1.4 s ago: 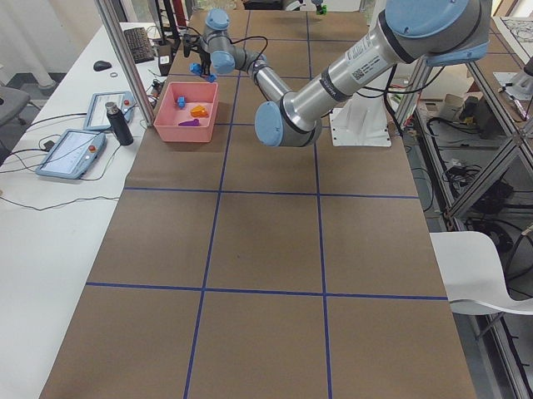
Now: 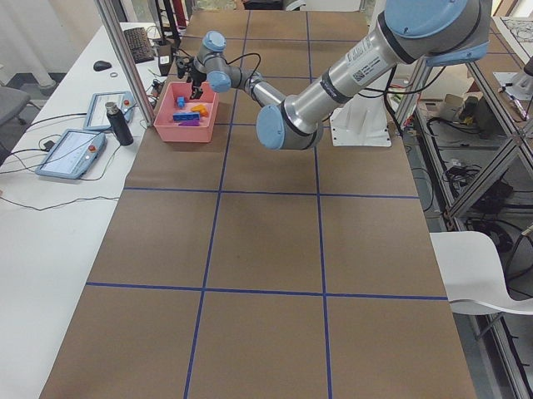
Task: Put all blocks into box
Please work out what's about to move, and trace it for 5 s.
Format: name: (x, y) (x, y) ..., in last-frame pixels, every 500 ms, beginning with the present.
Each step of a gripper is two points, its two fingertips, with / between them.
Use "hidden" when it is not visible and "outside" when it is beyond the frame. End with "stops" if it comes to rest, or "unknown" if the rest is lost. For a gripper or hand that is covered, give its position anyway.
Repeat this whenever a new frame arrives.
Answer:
green block: hidden hidden hidden hidden (203, 45) (197, 57) (188, 86) (180, 111) stops
robot's left gripper: (192, 99)/(189, 84) (192, 112)/(188, 94) (191, 143)/(189, 124) (190, 177)/(191, 158) (188, 205)/(192, 187) (191, 230)/(198, 211) (201, 243)/(208, 223) (205, 258)/(218, 237) (214, 286)/(233, 263) (235, 310)/(254, 283) (240, 300)/(251, 270)
robot's right gripper: outside outside outside (215, 26)/(214, 23) (200, 55)/(200, 51) (190, 72)/(191, 68) (188, 73)/(190, 65) (200, 45)/(201, 36) (223, 30)/(222, 22) (237, 25)/(236, 17) (244, 20)/(244, 12)

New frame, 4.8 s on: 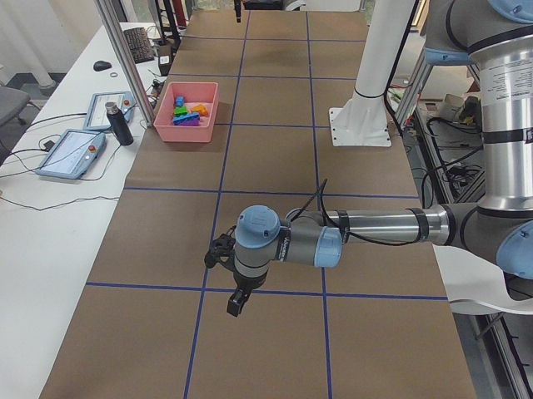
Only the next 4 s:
robot's left gripper: (239, 308)/(253, 280) (243, 289)/(250, 260) (245, 288)/(251, 258) (246, 291)/(251, 260) (246, 291)/(251, 261) (246, 290)/(251, 260) (245, 289)/(251, 259) stops
robot's right gripper: (240, 23)/(240, 14) (249, 16)/(248, 9) (258, 10)/(257, 4) (271, 8)/(271, 3) (273, 5)/outside stops

